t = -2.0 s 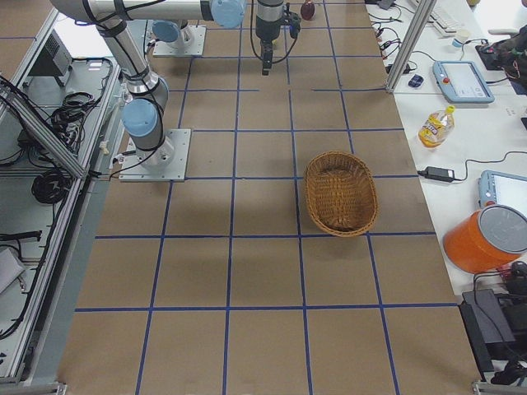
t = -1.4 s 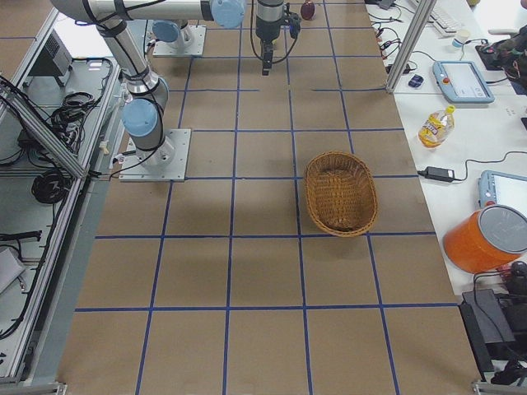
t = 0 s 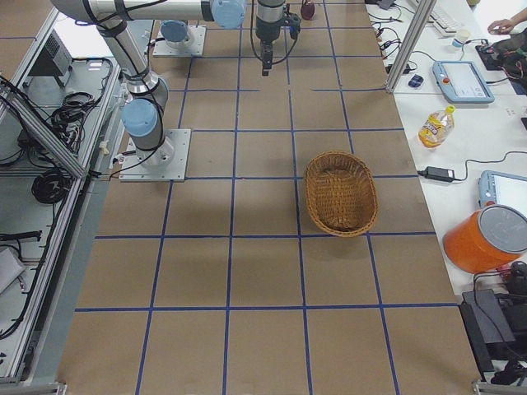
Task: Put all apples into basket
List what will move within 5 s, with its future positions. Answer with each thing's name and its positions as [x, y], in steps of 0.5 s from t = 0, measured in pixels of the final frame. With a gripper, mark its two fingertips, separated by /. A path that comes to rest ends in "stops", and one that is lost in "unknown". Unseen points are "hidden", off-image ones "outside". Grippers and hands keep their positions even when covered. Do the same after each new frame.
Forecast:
robot's left gripper: [276, 11]/[278, 22] [270, 25]/[272, 36] [269, 31]/[270, 41] [276, 33]/[278, 41] [286, 47]/[293, 55] [285, 72]/[292, 81] [286, 71]/[293, 81] [298, 34]/[304, 43] [296, 3]/[296, 12] outside/[280, 3] outside/[269, 6]
robot's right gripper: [264, 58]/[265, 75] [264, 58]/[265, 75] [263, 59]/[264, 76] [264, 59]/[265, 75] [264, 59]/[265, 76] [265, 59]/[265, 76] [265, 61]/[265, 78] [267, 68]/[267, 85] [281, 62]/[281, 80] [285, 62]/[285, 78] [288, 67]/[289, 81]

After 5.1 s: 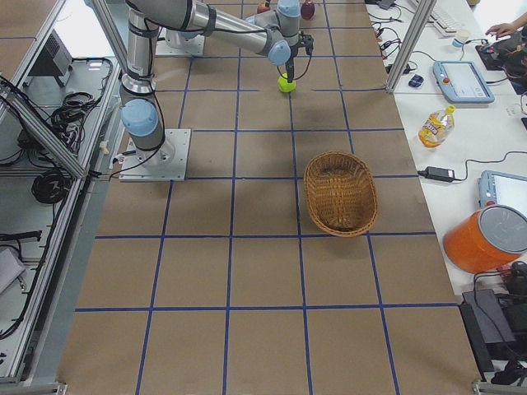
green apple: [287, 83] [287, 83] [287, 83] [287, 82] [288, 80] [291, 86] [296, 121] [307, 155] [325, 187] [337, 205] [338, 212]
red-yellow apple: [263, 11] [263, 11] [268, 10] [273, 8] [276, 7] hidden hidden hidden [291, 84] stops
robot's left gripper: outside/[268, 7] [268, 3]/[263, 10] [267, 7]/[263, 15] [270, 5]/[266, 12] [283, 4]/[280, 12] [292, 16]/[293, 25] [295, 47]/[299, 56] [292, 75]/[297, 83] [287, 73]/[293, 84] [296, 38]/[301, 48] [308, 4]/[309, 13]
robot's right gripper: [288, 67]/[290, 82] [286, 70]/[289, 85] [284, 72]/[287, 87] [286, 75]/[289, 89] [289, 71]/[292, 84] [291, 75]/[294, 90] [295, 108]/[297, 126] [308, 150]/[311, 167] [326, 181]/[330, 199] [340, 199]/[345, 217] [338, 203]/[342, 221]

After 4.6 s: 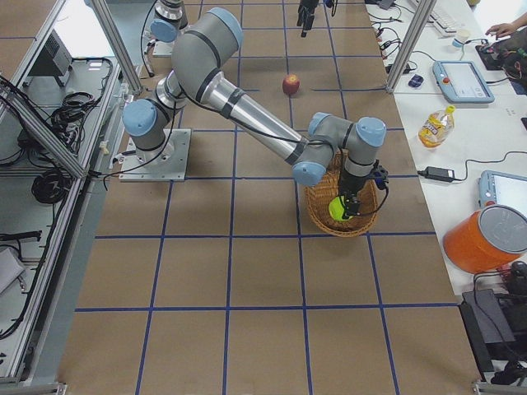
red-yellow apple: [291, 84] [291, 84] [291, 84] [291, 84] [291, 84] [291, 84] [291, 84] [291, 84] [291, 84] [299, 92] [309, 104]
robot's left gripper: [300, 25]/[303, 35] outside/[312, 8] outside/[311, 1] outside/[308, 5] [311, 4]/[308, 12] [312, 5]/[309, 12] [312, 7]/[311, 13] [310, 15]/[310, 22] [308, 24]/[311, 31] [308, 35]/[312, 44] [303, 56]/[308, 65]
robot's right gripper: [340, 201]/[345, 219] [338, 203]/[342, 222] [336, 196]/[341, 216] [328, 150]/[331, 170] [321, 96]/[319, 113] [309, 70]/[306, 85] [301, 68]/[296, 82] [294, 72]/[289, 85] [293, 76]/[288, 89] [299, 75]/[295, 86] [311, 95]/[306, 108]

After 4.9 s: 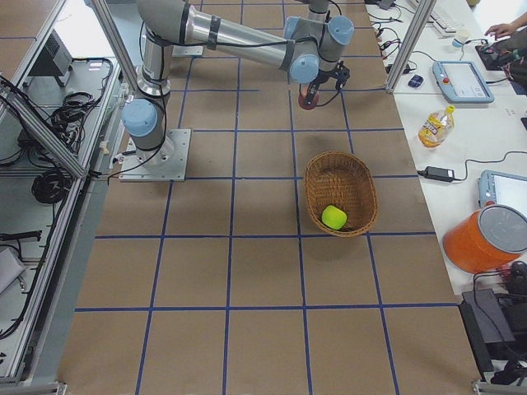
red-yellow apple: [308, 100] [314, 130] [320, 161] [326, 191] [327, 195] stops
robot's left gripper: [304, 53]/[309, 62] [292, 73]/[296, 83] [286, 75]/[291, 85] [287, 51]/[293, 64] [279, 13]/[283, 25] outside/[272, 7] outside stops
robot's right gripper: [310, 89]/[305, 102] [315, 129]/[315, 145] [326, 168]/[329, 184] [327, 183]/[329, 199] [326, 186]/[329, 202] [324, 180]/[326, 200] [319, 143]/[319, 163] [312, 97]/[307, 113] [301, 75]/[295, 89] [294, 70]/[288, 83] [292, 71]/[286, 84]

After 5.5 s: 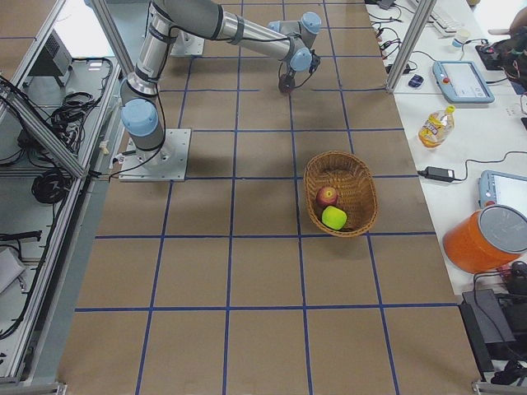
dark red apple: [287, 84] [290, 82] [296, 88] [307, 113] [318, 139] [323, 152] [327, 162] [330, 172] stops
robot's right gripper: [290, 74]/[285, 87] [289, 78]/[284, 89] [301, 74]/[294, 85] [313, 104]/[308, 116] [319, 133]/[316, 148] [329, 153]/[326, 167] [330, 161]/[327, 175] [332, 166]/[329, 180] [331, 164]/[328, 181] [326, 148]/[322, 166] [306, 99]/[303, 117]

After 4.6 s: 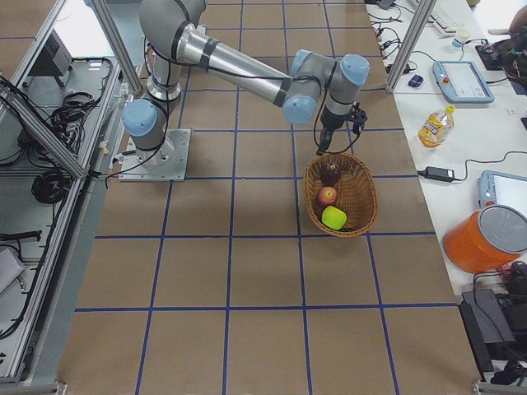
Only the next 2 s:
robot's right gripper: [323, 135]/[319, 153] [297, 87]/[294, 105] [274, 63]/[274, 80] [268, 57]/[267, 74] [266, 56]/[266, 73]

